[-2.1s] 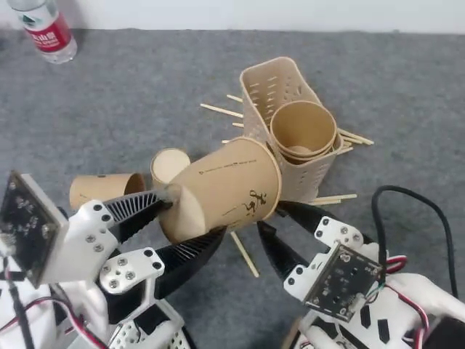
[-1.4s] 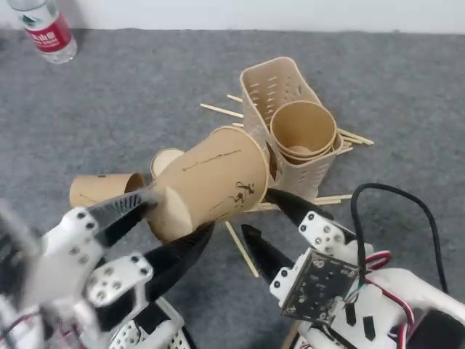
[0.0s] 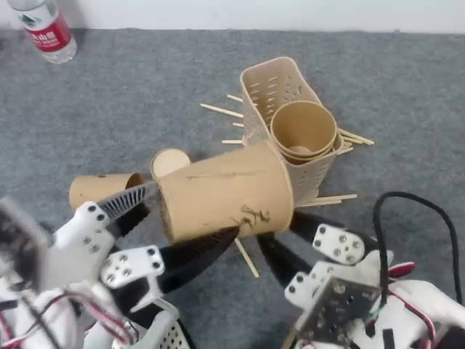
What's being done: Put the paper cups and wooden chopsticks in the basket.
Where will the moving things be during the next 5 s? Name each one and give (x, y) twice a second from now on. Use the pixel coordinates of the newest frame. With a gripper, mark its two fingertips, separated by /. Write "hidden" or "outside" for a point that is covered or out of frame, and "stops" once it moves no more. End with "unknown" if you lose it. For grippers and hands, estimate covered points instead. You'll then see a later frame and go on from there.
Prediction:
brown paper cup: (228, 192) (275, 173) (311, 190) (340, 229) (368, 269) (379, 286) (379, 287) (379, 287) (380, 288) (376, 276) (360, 246)
left gripper: (161, 186)/(239, 228) (156, 178)/(216, 207) (140, 177)/(191, 195) (116, 180)/(165, 188) (93, 184)/(138, 182) (84, 186)/(128, 180) (86, 188)/(129, 182) (87, 188)/(130, 182) (91, 195)/(128, 193) stops
right gripper: (258, 231)/(285, 214) (285, 179)/(299, 171) (317, 182)/(325, 178) (351, 223)/(359, 218) (385, 264)/(393, 259) (399, 285)/(407, 280) (400, 294)/(408, 289) (400, 295)/(408, 290) (402, 297)/(410, 292) (395, 282)/(403, 276) (378, 249)/(386, 244)

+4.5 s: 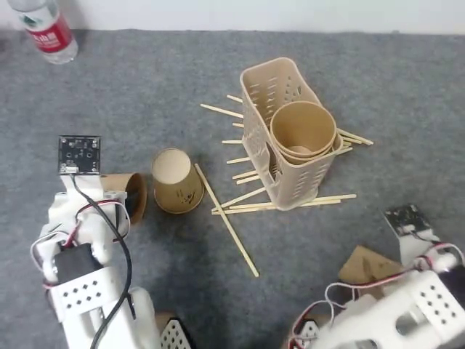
brown paper cup: (376, 276) (360, 246) (357, 223) (373, 212) (413, 141) (378, 92) (352, 105) (327, 118) (313, 101) (321, 77) (347, 58)
left gripper: (91, 195)/(128, 193) (91, 195)/(129, 193) (91, 195)/(129, 193) (91, 195)/(129, 193) (90, 193)/(131, 188) (98, 204)/(132, 196) stops
right gripper: (395, 282)/(403, 276) (378, 249)/(386, 244) (367, 225)/(375, 219) (366, 213)/(374, 207) (401, 164)/(410, 160) (365, 98)/(373, 93) (348, 110)/(357, 105) (332, 122)/(341, 117) (313, 103)/(322, 97) (314, 77)/(323, 71) (340, 58)/(349, 52)

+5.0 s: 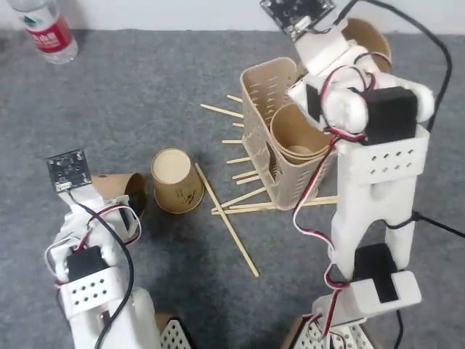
brown paper cup: (347, 58) (331, 105) (305, 130) (302, 136) stops
brown paper cup: (109, 198) (109, 198) (109, 198) (109, 198) (109, 198) (109, 198) (109, 198) (108, 199) (106, 201) (108, 197) (133, 175)
left gripper: (98, 204)/(132, 196) (98, 204)/(132, 196) (98, 204)/(132, 196) (98, 204)/(132, 196) (98, 204)/(132, 196) (92, 180)/(134, 167) (91, 188)/(139, 192) (85, 192)/(126, 201) (81, 195)/(114, 208) (83, 192)/(105, 199) (109, 163)/(120, 167)
right gripper: (340, 58)/(349, 52) (320, 108)/(328, 102) (298, 131)/(307, 125) (288, 126)/(313, 112) (289, 115)/(320, 97) (334, 105)/(372, 90) (375, 113)/(418, 108) (374, 129)/(414, 122) (367, 132)/(406, 124) (357, 137)/(395, 128) (372, 138)/(411, 133)

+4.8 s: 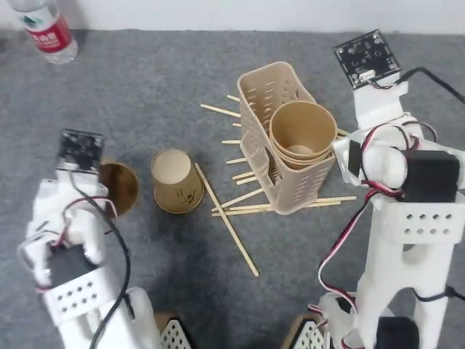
brown paper cup: (302, 138) (302, 138) (302, 138) (312, 134) (312, 134) (301, 139) (301, 139) (301, 142) stops
brown paper cup: (109, 190) (169, 154) (254, 115) (315, 94) (318, 104) (301, 124) (301, 124) (303, 135) stops
stack of brown paper cups: (301, 145) (301, 145) (301, 145) (310, 141) (310, 141) (300, 145) (300, 145) (300, 147) stops
left gripper: (89, 185)/(100, 186) (140, 130)/(150, 139) (222, 81)/(231, 92) (287, 68)/(296, 76) (273, 74)/(291, 78) (222, 79)/(256, 76) (147, 120)/(185, 133) (144, 120)/(181, 132) (144, 120)/(181, 132) (145, 126)/(189, 141) (142, 152)/(188, 171)
right gripper: (356, 137)/(395, 128) (396, 140)/(436, 139) (419, 153)/(458, 156) (418, 164)/(457, 168) (417, 164)/(455, 169) (419, 158)/(458, 164) (333, 116)/(365, 99) (308, 132)/(340, 119) (307, 129)/(336, 118) (344, 126)/(378, 117) (363, 134)/(399, 126)

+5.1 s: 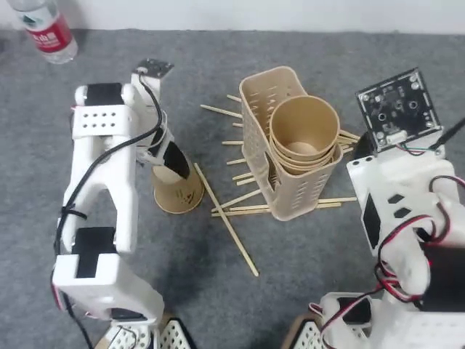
brown paper cup: (177, 182) (178, 175) (180, 173) (177, 175) (127, 197) (115, 203) (115, 203) (116, 205) (87, 218) (57, 231) (44, 245)
wooden chopstick: (227, 220) (227, 220) (239, 217) stops
left gripper: (142, 159)/(187, 177) (154, 151)/(201, 172) (160, 150)/(188, 163) (151, 153)/(170, 163) (50, 179)/(66, 187) (73, 149)/(121, 156) (105, 164)/(160, 169) (116, 183)/(149, 187) (71, 196)/(94, 200) (25, 208)/(39, 213) (6, 228)/(17, 233)
right gripper: (365, 137)/(401, 129) (363, 138)/(399, 130) (362, 139)/(397, 131) (361, 139)/(396, 130) (350, 141)/(385, 130) (328, 144)/(362, 131) (342, 153)/(375, 141) (341, 151)/(373, 139) (328, 150)/(360, 137) (316, 150)/(347, 136) (313, 149)/(344, 134)

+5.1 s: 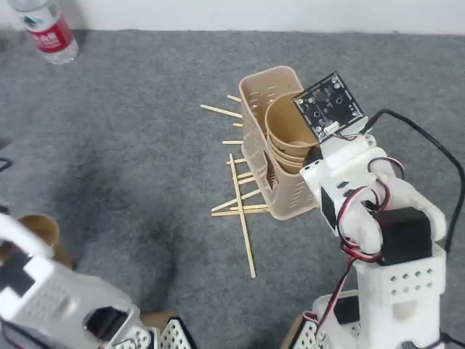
brown paper cup: (299, 131) (300, 132) (301, 132) (301, 132) (302, 133) (305, 135) stops
brown paper cup: (42, 247) (80, 168) (179, 105) (274, 81) (308, 93) (308, 113) (309, 129) (308, 129) (308, 129) hidden hidden
left gripper: (4, 233)/(15, 237) (54, 154)/(64, 158) (139, 75)/(149, 80) (234, 46)/(243, 53) (275, 70)/(291, 79) (279, 106)/(309, 118) (282, 132)/(321, 146) (274, 120)/(312, 133) (267, 108)/(303, 119) (294, 120)/(334, 134) (316, 131)/(358, 147)
right gripper: (313, 148)/(344, 134) (376, 145)/(415, 143) (383, 151)/(421, 153) (385, 155)/(420, 158) (390, 155)/(424, 160) (395, 155)/(429, 161) (399, 155)/(433, 161) (399, 155)/(432, 161) (398, 155)/(432, 161) (432, 161)/(451, 174) (458, 165)/(464, 183)

